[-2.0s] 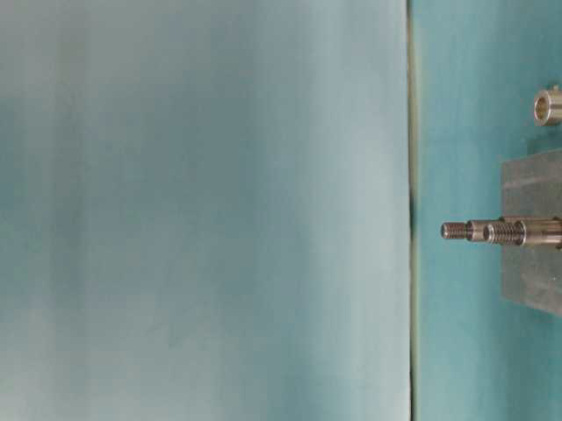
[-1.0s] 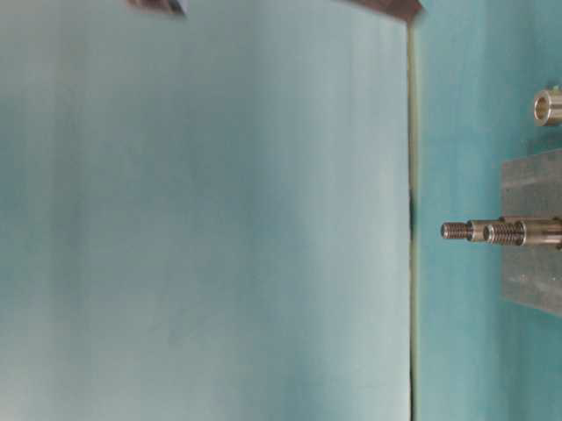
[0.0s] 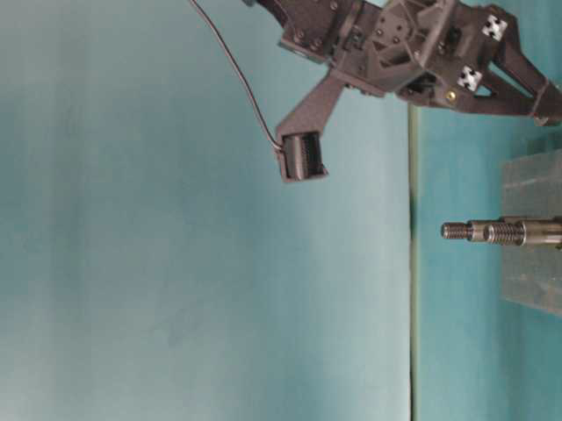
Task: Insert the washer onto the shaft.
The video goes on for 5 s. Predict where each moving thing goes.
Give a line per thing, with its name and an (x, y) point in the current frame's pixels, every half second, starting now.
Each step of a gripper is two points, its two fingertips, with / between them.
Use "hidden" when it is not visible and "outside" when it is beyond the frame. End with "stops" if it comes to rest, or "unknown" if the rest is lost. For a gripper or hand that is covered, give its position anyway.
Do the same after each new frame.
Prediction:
small metal washer: (549, 108) (543, 109) (538, 110) (501, 125) (424, 206) (435, 225) (438, 226) (447, 228) (469, 229) (491, 230) (494, 231)
robot's right gripper: (560, 117)/(516, 113) outside/(523, 112) outside/(544, 111) (509, 131)/(492, 129) (426, 216)/(415, 210) (441, 235)/(427, 228) (442, 235)/(429, 228) (449, 240)/(435, 233) (460, 246)/(444, 239) (478, 255)/(438, 236) (502, 235)/(464, 223)

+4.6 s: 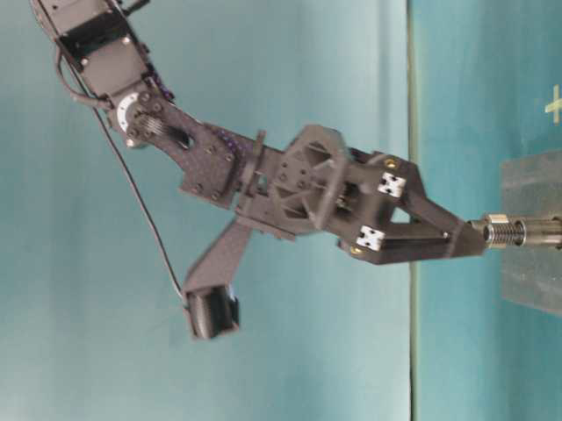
large metal washer: hidden hidden hidden hidden hidden hidden hidden (478, 160) (475, 227) (488, 233) (515, 234)
robot's right gripper: (482, 256)/(444, 238) (489, 227)/(454, 215) (545, 105)/(494, 118) outside/(551, 105) outside outside outside (496, 149)/(476, 151) (487, 231)/(468, 227) (496, 235)/(477, 230) (531, 231)/(492, 221)

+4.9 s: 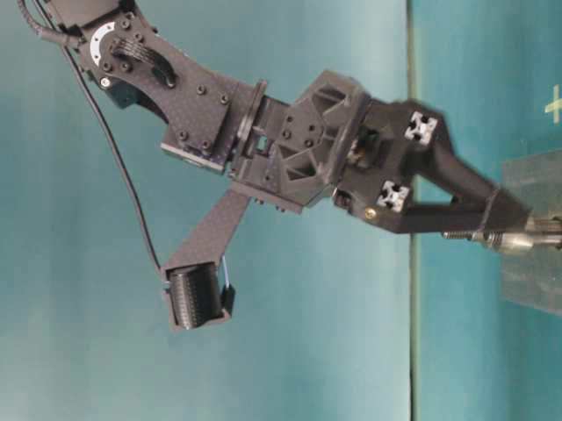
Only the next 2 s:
large metal washer: (515, 234) hidden (518, 233) (549, 234) (549, 234)
robot's right gripper: (522, 230)/(495, 223) outside/(514, 245) (526, 258)/(483, 242) outside/(517, 237) (434, 192)/(404, 189)

